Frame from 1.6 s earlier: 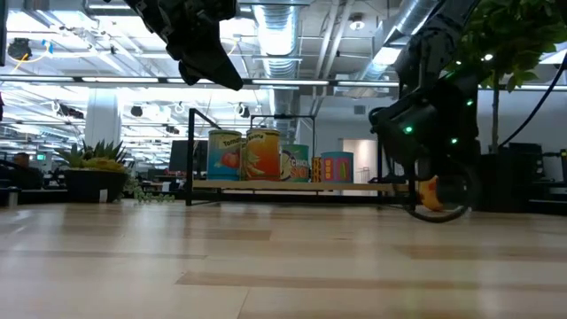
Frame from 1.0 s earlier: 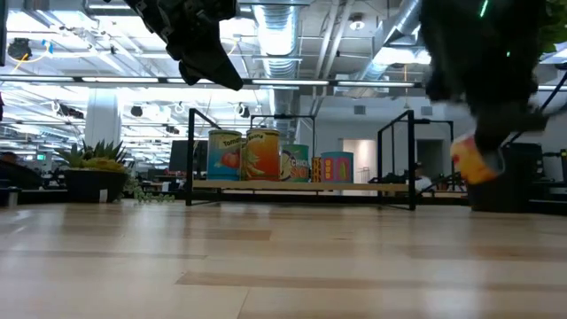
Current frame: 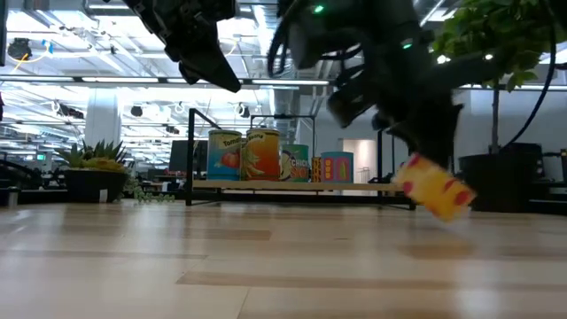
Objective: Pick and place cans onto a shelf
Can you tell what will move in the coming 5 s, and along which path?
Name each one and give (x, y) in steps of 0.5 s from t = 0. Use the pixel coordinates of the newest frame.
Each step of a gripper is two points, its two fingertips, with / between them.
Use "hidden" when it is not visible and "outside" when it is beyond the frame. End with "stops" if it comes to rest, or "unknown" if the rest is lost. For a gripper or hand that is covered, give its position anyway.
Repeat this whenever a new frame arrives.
yellow pineapple rings can: (433, 187) (396, 196) (360, 206) stops
robot's left gripper: (238, 91)/(238, 90) (233, 95)/(233, 95) (231, 97)/(231, 96) (228, 99)/(228, 99) (213, 111)/(213, 111) (321, 102)/(321, 102) (435, 101)/(435, 101) (422, 136)/(422, 136) (423, 129)/(423, 129) (362, 103)/(361, 102) (348, 166)/(342, 163)
robot's right gripper: (444, 184)/(442, 184) (382, 160)/(380, 158) (412, 6)/(416, 11) (507, 114)/(507, 111) (481, 153)/(481, 152) outside outside outside outside outside outside

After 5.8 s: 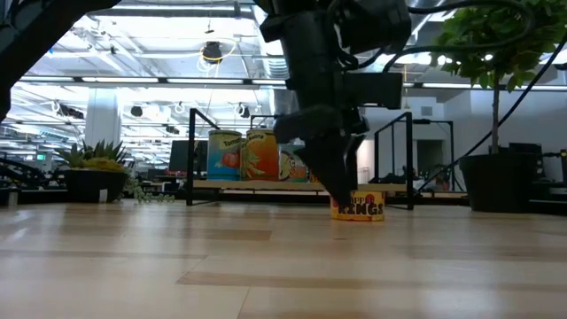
yellow pineapple rings can: (357, 206) (371, 160) (379, 134) (376, 139) (374, 144) (374, 154) (374, 165) (375, 175) stops
robot's left gripper: (351, 202)/(343, 209) (368, 168)/(368, 168) (385, 105)/(385, 105) (376, 117)/(376, 117) (379, 139)/(379, 139) (386, 152)/(386, 152) (381, 167)/(381, 167) (381, 165)/(382, 167) (382, 127)/(383, 129) (315, 2)/outside outside
robot's right gripper: outside outside outside outside outside outside outside outside outside outside (534, 12)/(533, 16)

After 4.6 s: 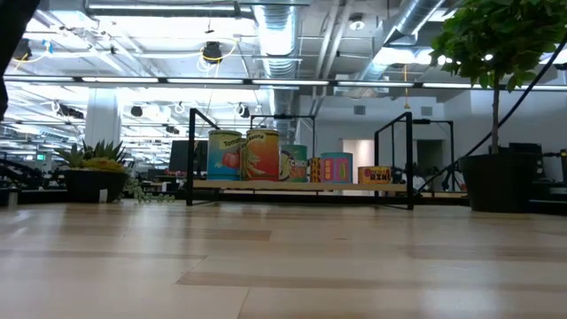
robot's left gripper: outside outside (186, 23)/(178, 11) (160, 103)/(151, 94) (158, 115)/(152, 107) (144, 83)/(139, 76) stops
robot's right gripper: outside outside (401, 34)/(403, 37) (350, 113)/(353, 113) (354, 122)/(355, 123) (394, 95)/(394, 97) (433, 136)/(433, 138) (447, 152)/(447, 153) stops

